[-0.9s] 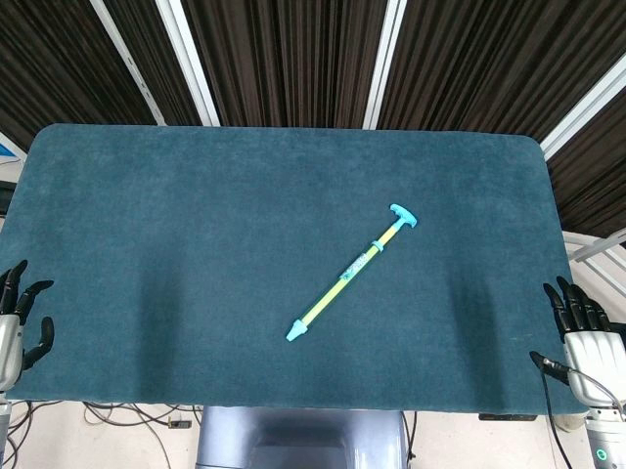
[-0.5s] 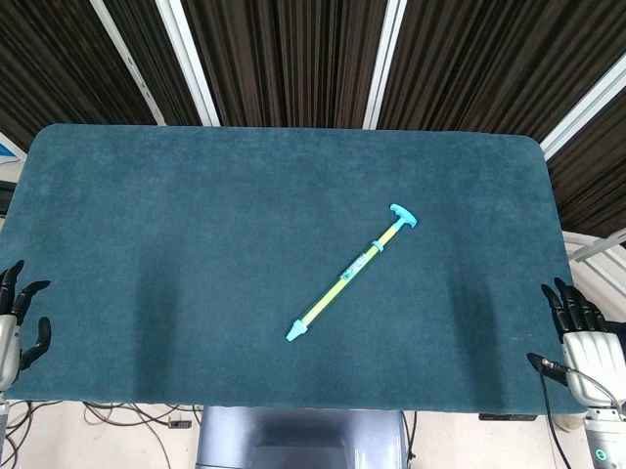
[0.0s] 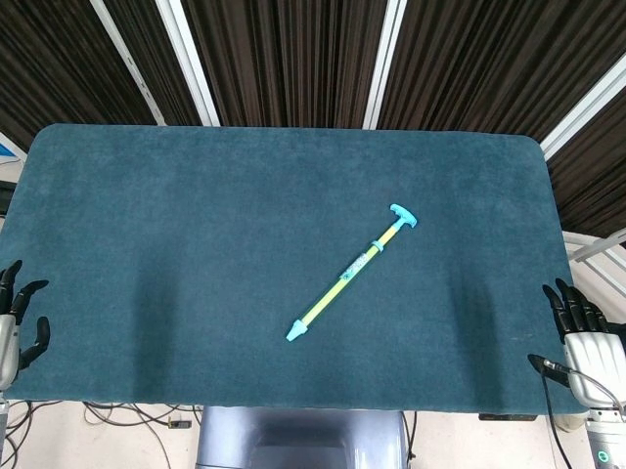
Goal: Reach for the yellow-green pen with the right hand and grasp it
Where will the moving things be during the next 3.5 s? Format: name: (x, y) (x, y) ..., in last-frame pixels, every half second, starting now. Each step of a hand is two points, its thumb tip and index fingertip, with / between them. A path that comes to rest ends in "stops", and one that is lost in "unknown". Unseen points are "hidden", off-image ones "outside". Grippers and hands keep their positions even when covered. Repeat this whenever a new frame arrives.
left robot hand: (43, 318)/(47, 281) (44, 317)/(43, 272) (43, 317)/(36, 268) (38, 317)/(29, 267) stops
right robot hand: (529, 357)/(544, 286) (510, 351)/(514, 282) (447, 315)/(430, 257) (381, 304)/(366, 265) (347, 301)/(333, 271) (339, 300)/(324, 276) (335, 299)/(322, 281) (334, 301)/(321, 281)

